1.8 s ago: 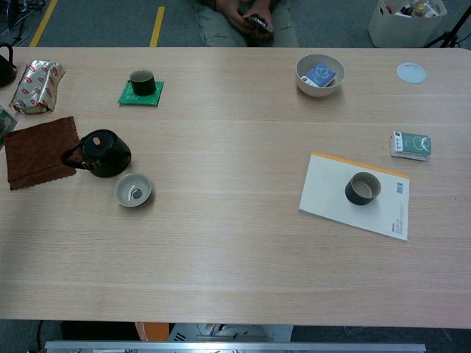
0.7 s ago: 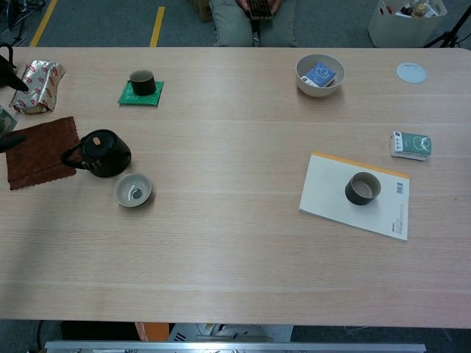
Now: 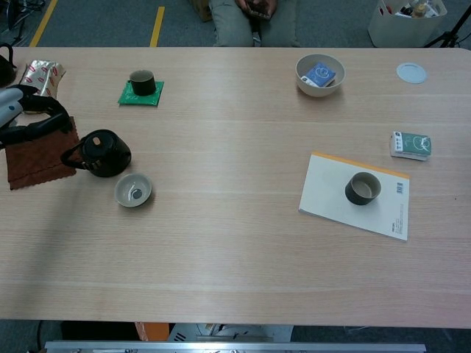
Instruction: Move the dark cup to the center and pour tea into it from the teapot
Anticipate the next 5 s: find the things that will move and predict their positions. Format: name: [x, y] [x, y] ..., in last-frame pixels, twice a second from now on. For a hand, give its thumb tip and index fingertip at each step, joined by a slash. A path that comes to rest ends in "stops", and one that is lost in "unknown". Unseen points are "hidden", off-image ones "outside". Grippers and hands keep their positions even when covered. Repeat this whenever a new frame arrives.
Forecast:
left robot hand: [64, 118]/[70, 129] [91, 135]/[85, 140] [109, 146]/[97, 148] [113, 148]/[101, 149] [111, 151]/[98, 150] [108, 153]/[94, 151] [106, 158]/[93, 155] [105, 166]/[93, 161] [109, 170]/[92, 163] [115, 165]/[96, 160] [115, 144]/[95, 148]

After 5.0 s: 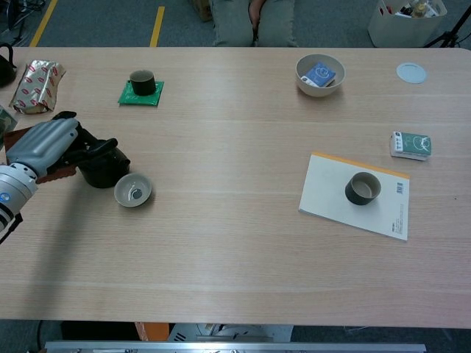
black teapot: [102, 162] [86, 150] [73, 131] [67, 117] [53, 110] [34, 103] [30, 106] [32, 113] [32, 117] [31, 116] [27, 113]
dark cup: [363, 188] [363, 188] [363, 188] [363, 188] [363, 188] [363, 188] [363, 188] [363, 188] [363, 189] [358, 186] [319, 161]
small grey tea bowl: [133, 190] [145, 196] stops
left robot hand: [115, 142]/[94, 147] [94, 112]/[68, 118] [85, 101]/[52, 96] [75, 89]/[35, 76] [61, 80]/[23, 67] [46, 73]/[11, 63] [44, 78]/[8, 67] [47, 87]/[11, 74] [48, 91]/[12, 77] [46, 90]/[11, 76] [42, 86]/[9, 74]
right robot hand: outside outside outside outside [470, 147]/[458, 91] [453, 165]/[421, 110] [423, 184]/[381, 135] [399, 199]/[360, 157] [383, 204]/[352, 173] [370, 197]/[347, 173] [331, 172]/[309, 148]

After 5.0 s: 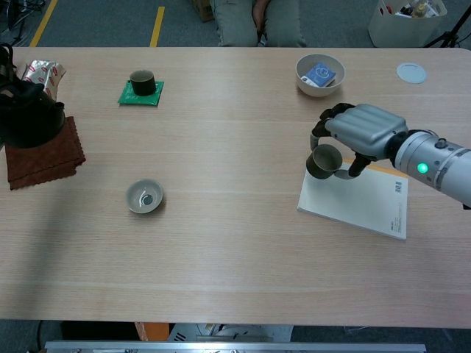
black teapot: [27, 113] [24, 110] [22, 110] [21, 113] [19, 117] [19, 118] [21, 119] [27, 115] [60, 118] [99, 127] [133, 137]
dark cup: [324, 162] [251, 157] [208, 158] [205, 165] [205, 170] stops
left robot hand: [42, 87]/[9, 74] [39, 82]/[7, 72] [37, 82]/[6, 72] [36, 85]/[5, 75] [34, 90]/[4, 79] [34, 92]/[4, 80] [35, 93]/[5, 81] [44, 90]/[11, 76] [83, 99]/[52, 85] [127, 118]/[103, 105] [161, 130]/[141, 119]
right robot hand: [336, 173]/[313, 149] [263, 168]/[240, 144] [219, 169]/[196, 144] [216, 171]/[194, 152] [217, 176]/[194, 158] [218, 177]/[194, 159] [223, 180]/[187, 150] [247, 154]/[203, 112] [345, 95]/[306, 35] [399, 96]/[363, 32] [420, 121]/[380, 59]

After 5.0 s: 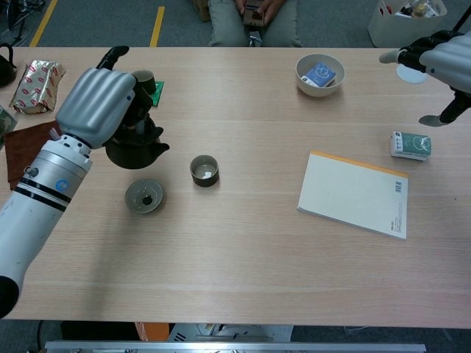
black teapot: [133, 137] [148, 134] [158, 131] [163, 130] [167, 131] [171, 132] [171, 131] [168, 129] [168, 131] [165, 136] [150, 137]
left robot hand: [161, 130]/[141, 119] [177, 130]/[162, 118] [188, 130]/[176, 118] [193, 131]/[183, 119] [197, 134]/[189, 123] [200, 137]/[194, 127] [200, 136]/[194, 127] [198, 135]/[192, 125] [198, 135]/[191, 124] [193, 131]/[180, 119] [172, 126]/[155, 114]
right robot hand: [420, 121]/[380, 59] [431, 136]/[389, 76] [439, 140]/[397, 80] [444, 138]/[404, 78] [448, 138]/[409, 77] [450, 138]/[412, 76] [450, 138]/[412, 76] [449, 137]/[411, 75] [449, 137]/[411, 75] [446, 139]/[408, 77] [441, 140]/[404, 79]

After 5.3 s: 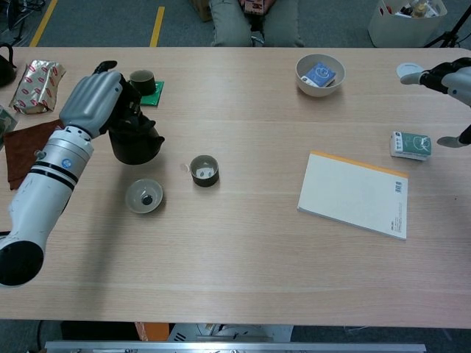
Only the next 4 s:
black teapot: [135, 137] [128, 141] [124, 146] stops
left robot hand: [154, 123]/[134, 111] [144, 129]/[126, 116] [140, 135]/[121, 123] [129, 137]/[120, 129] [140, 136]/[126, 128] [141, 131]/[133, 111] [118, 135]/[125, 94] [69, 133]/[74, 88] [29, 136]/[30, 88]
right robot hand: [439, 141]/[402, 80] [438, 143]/[402, 82] [439, 144]/[403, 83] [439, 143]/[404, 82] [439, 142]/[404, 81] [439, 139]/[405, 78] [455, 135]/[426, 70] outside outside

